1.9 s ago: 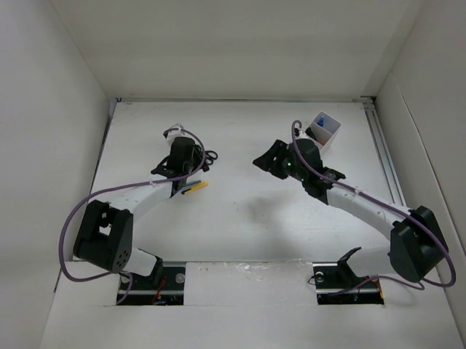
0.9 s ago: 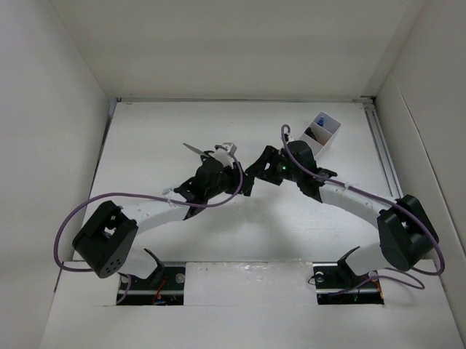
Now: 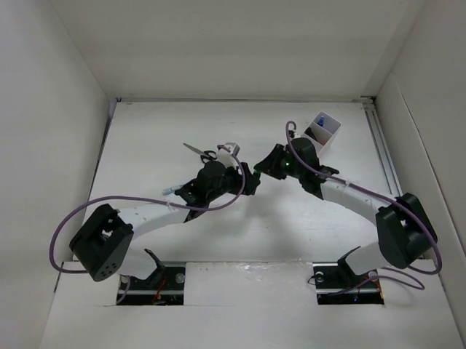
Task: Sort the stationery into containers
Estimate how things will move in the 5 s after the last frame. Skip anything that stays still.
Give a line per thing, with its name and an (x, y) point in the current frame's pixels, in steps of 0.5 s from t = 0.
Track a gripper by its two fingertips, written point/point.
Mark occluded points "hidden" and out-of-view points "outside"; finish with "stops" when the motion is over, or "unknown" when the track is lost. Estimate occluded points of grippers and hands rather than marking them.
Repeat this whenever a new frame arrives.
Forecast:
black highlighter with green cap: (255, 182) (290, 152) (317, 129) hidden hidden hidden hidden (324, 137) hidden hidden hidden
left gripper: (257, 191)/(260, 180) (250, 183)/(257, 172) (248, 184)/(254, 174) (246, 187)/(253, 177) (245, 186)/(251, 176) (239, 183)/(244, 174) (227, 176)/(230, 167) (207, 162)/(207, 153) (204, 164)/(204, 154) (207, 163)/(202, 156) (210, 161)/(201, 156)
right gripper: (254, 168)/(258, 172) (295, 142)/(299, 146) (323, 126)/(326, 130) (319, 131)/(323, 135) (319, 131)/(324, 135) (313, 132)/(321, 138) (294, 144)/(300, 152) (290, 157)/(294, 163) (283, 156)/(287, 161) stops

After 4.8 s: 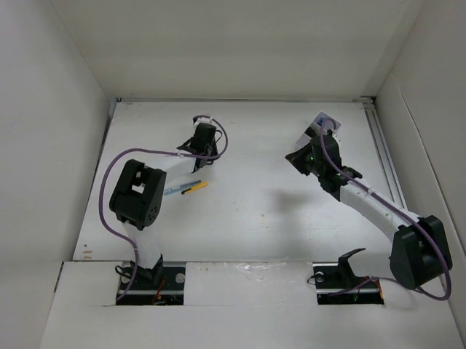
black-handled scissors: (202, 153) (202, 153) (202, 153) (202, 153) (202, 153) hidden hidden hidden (252, 191) (246, 201) (241, 213)
left gripper: (209, 161)/(200, 157) (211, 161)/(202, 154) (211, 160)/(203, 152) (209, 159)/(202, 152) (209, 158)/(207, 154) (220, 161)/(218, 156) (230, 165)/(229, 161) (237, 183)/(237, 179) (244, 200)/(246, 197) (240, 208)/(243, 204) (237, 215)/(240, 212)
right gripper: (285, 156)/(288, 160) (284, 156)/(287, 160) (283, 156)/(286, 160) (282, 157)/(285, 161) (281, 158)/(284, 162) (278, 158)/(283, 163) (274, 159)/(280, 166) (265, 168)/(274, 176) (256, 176)/(268, 186) (248, 192)/(265, 202) (242, 209)/(262, 217)

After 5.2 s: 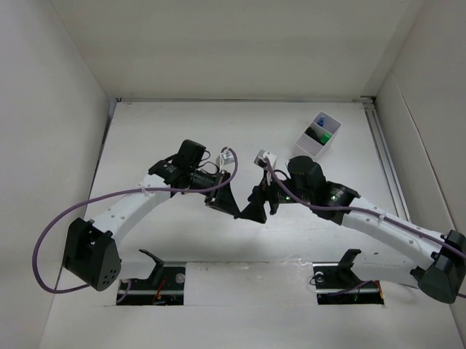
black-handled scissors: (240, 214) (241, 213) (242, 212) (246, 208) (253, 194) (264, 167) hidden hidden hidden hidden hidden
left gripper: (237, 216)/(240, 213) (237, 215)/(240, 212) (238, 210)/(241, 206) (238, 197)/(241, 194) (235, 184)/(238, 180) (230, 180)/(233, 176) (236, 190)/(239, 186) (238, 193)/(241, 188) (237, 191)/(240, 187) (225, 185)/(228, 179) (201, 181)/(203, 172)
right gripper: (240, 214)/(262, 222) (240, 215)/(263, 223) (240, 213)/(261, 220) (242, 205)/(255, 211) (249, 187)/(254, 193) (275, 157)/(279, 162) (306, 150)/(310, 154) (304, 149)/(309, 153) (304, 145)/(312, 151) (301, 141)/(308, 149) (291, 142)/(294, 149)

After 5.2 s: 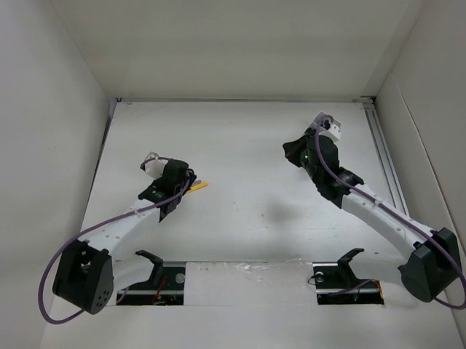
light blue utility knife: (182, 188) (182, 188) (184, 194) (185, 194) (185, 194) (186, 195) (190, 197) (191, 196) (192, 195) (196, 192) (210, 184)
left gripper: (191, 184)/(194, 175) (173, 193)/(185, 170) (173, 199)/(186, 174) (176, 198)/(188, 181) (178, 198)/(190, 186) (183, 199)/(193, 190) (188, 199)/(198, 193) (190, 198)/(198, 193) (190, 197)/(197, 193) (194, 194)/(199, 192) (210, 188)/(213, 184)
right gripper: (282, 145)/(285, 154) (278, 147)/(283, 156) (275, 150)/(280, 158) (273, 152)/(279, 159) (272, 153)/(278, 160) (272, 153)/(278, 160) (272, 153)/(278, 160) (269, 153)/(277, 161) (266, 153)/(276, 162) (261, 154)/(271, 163) (246, 160)/(253, 166)

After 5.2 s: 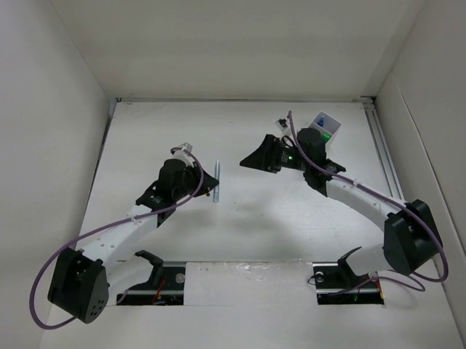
light blue utility knife: (217, 181) (230, 181) (234, 183) (260, 155) (300, 131) hidden hidden (309, 150) hidden hidden hidden
yellow utility knife: (202, 186) hidden hidden hidden hidden hidden (202, 186) (203, 186) (208, 185) (212, 184) (216, 182)
left gripper: (217, 185)/(219, 181) (229, 186)/(232, 182) (234, 188)/(236, 184) (230, 186)/(233, 182) (222, 189)/(226, 185) (209, 195)/(214, 187) (203, 198)/(208, 189) (200, 197)/(206, 187) (205, 195)/(210, 186) (210, 193)/(214, 185) (215, 191)/(218, 184)
right gripper: (240, 163)/(245, 167) (233, 171)/(239, 175) (232, 175)/(235, 178) (260, 147)/(264, 151) (299, 127)/(302, 132) (309, 137)/(312, 140) (307, 139)/(312, 144) (299, 124)/(306, 136) (287, 132)/(297, 143) (276, 140)/(288, 150) (265, 148)/(279, 157)

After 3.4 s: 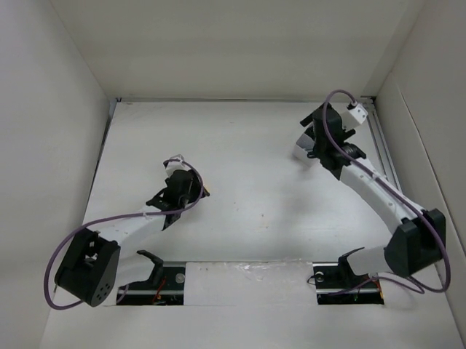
yellow utility knife: (202, 186) (207, 185) (211, 184) (216, 183) (220, 182) (224, 180) (236, 182) (239, 185) (287, 142) hidden hidden
left gripper: (199, 197)/(205, 188) (204, 195)/(209, 186) (209, 193)/(213, 185) (214, 191)/(218, 184) (219, 189)/(222, 183) (224, 187)/(226, 182) (234, 187)/(236, 182) (239, 187)/(242, 182) (233, 194)/(238, 186) (230, 198)/(239, 187) (229, 200)/(240, 188)
right gripper: (301, 122)/(308, 135) (289, 130)/(299, 142) (278, 139)/(290, 149) (267, 147)/(281, 156) (255, 155)/(272, 162) (244, 163)/(263, 169) (235, 172)/(244, 175) (236, 172)/(240, 175) (290, 136)/(293, 140) (302, 137)/(305, 141) (304, 142)/(310, 146)

